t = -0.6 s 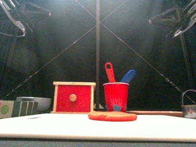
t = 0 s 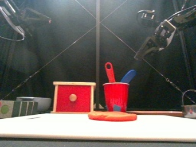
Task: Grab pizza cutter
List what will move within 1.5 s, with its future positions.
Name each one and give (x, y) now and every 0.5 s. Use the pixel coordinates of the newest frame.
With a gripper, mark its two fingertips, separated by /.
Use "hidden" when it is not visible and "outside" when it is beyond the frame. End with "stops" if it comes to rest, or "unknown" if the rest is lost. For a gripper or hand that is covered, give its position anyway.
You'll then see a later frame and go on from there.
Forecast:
left gripper: (50, 22)/(50, 20) (50, 25)/(50, 23) (50, 28)/(50, 26) (49, 32)/(50, 30)
right gripper: (137, 60)/(135, 57) (135, 66)/(131, 64) (132, 72)/(128, 71) (130, 79)/(127, 76)

